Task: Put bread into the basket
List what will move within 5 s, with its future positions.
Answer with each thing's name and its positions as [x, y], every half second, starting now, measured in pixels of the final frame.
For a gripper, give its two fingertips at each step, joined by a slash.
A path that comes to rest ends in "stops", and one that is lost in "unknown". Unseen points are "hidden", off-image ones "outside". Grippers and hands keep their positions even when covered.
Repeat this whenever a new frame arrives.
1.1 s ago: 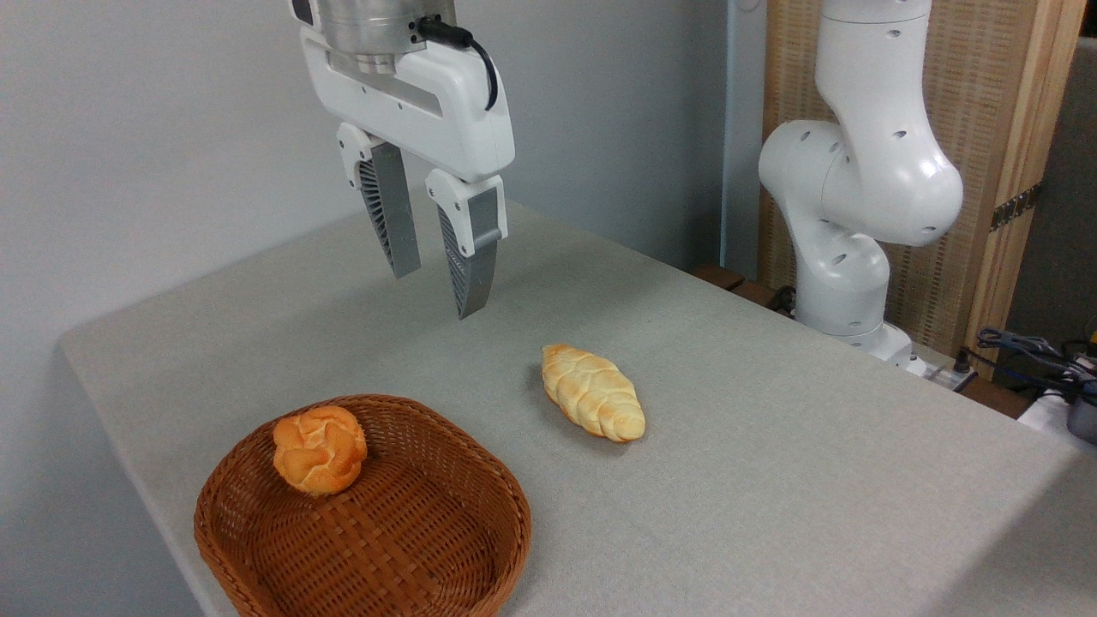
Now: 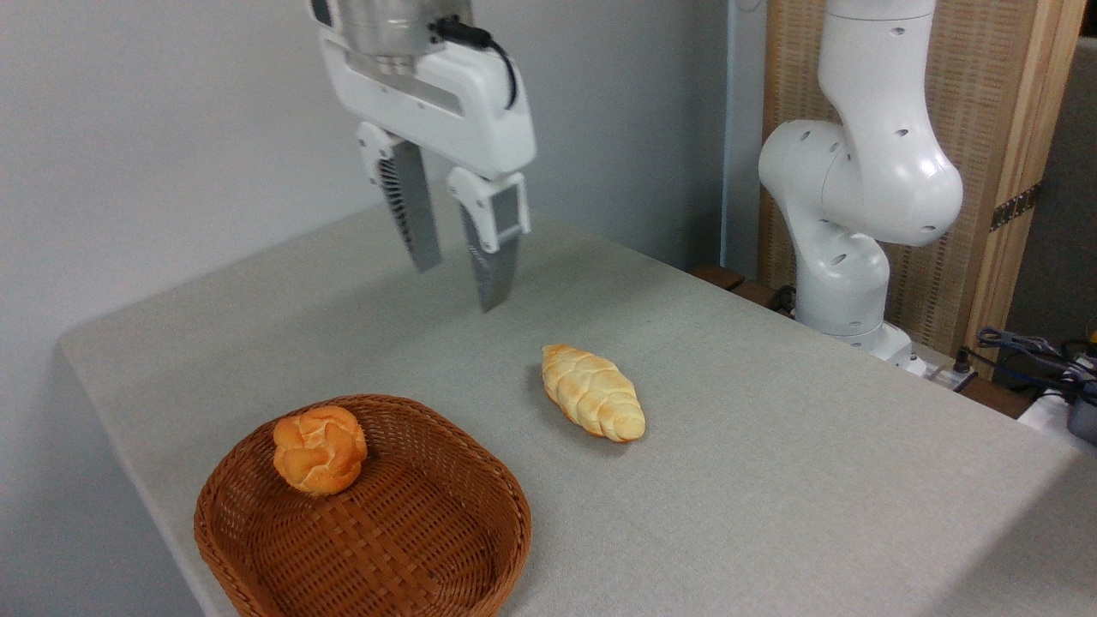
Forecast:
robot gripper: [485, 312]/[430, 269] [527, 338]/[513, 287] [552, 353]/[562, 298] [552, 353]/[562, 298] [552, 354]/[565, 300] [551, 357]/[573, 304] [550, 360]/[581, 308] [557, 360]/[589, 307] [567, 367]/[612, 313] [564, 380]/[619, 329] [579, 401]/[639, 352]

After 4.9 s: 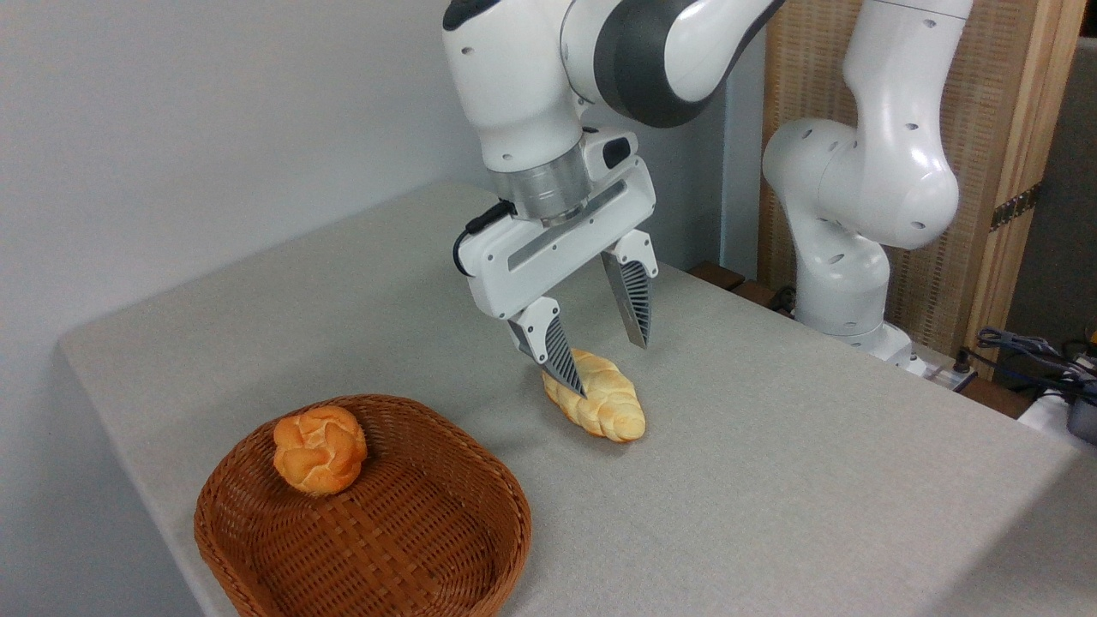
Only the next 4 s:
long pale braided bread: [593, 392] [595, 392] [590, 392] [584, 394] [550, 339] [420, 334] [368, 389] [329, 445] [336, 502]
robot gripper: [579, 396]/[639, 346] [576, 422]/[636, 375] [573, 430]/[629, 384] [581, 415]/[615, 384] [552, 358]/[583, 327] [449, 351]/[456, 322] [410, 400]/[387, 358] [378, 438]/[330, 386] [374, 434]/[316, 382]

